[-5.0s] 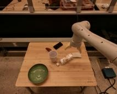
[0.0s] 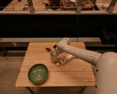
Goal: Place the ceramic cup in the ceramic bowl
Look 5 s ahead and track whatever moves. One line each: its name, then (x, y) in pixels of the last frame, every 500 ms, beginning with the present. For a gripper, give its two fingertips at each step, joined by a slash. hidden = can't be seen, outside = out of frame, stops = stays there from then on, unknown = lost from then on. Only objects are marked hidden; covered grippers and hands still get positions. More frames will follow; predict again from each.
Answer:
white ceramic cup: (54, 56) (52, 59) (50, 61) (48, 64) (45, 66) (43, 68) (41, 70) (39, 70) stops
robot's right gripper: (60, 52)/(53, 55) (56, 51)/(52, 53) (50, 54)/(48, 55) (48, 56)/(47, 57) (45, 61)/(44, 63) (47, 64)/(42, 70) (48, 63)/(41, 70) (48, 62)/(41, 69) (46, 63)/(39, 70) (41, 63)/(33, 72) (49, 56)/(40, 63)

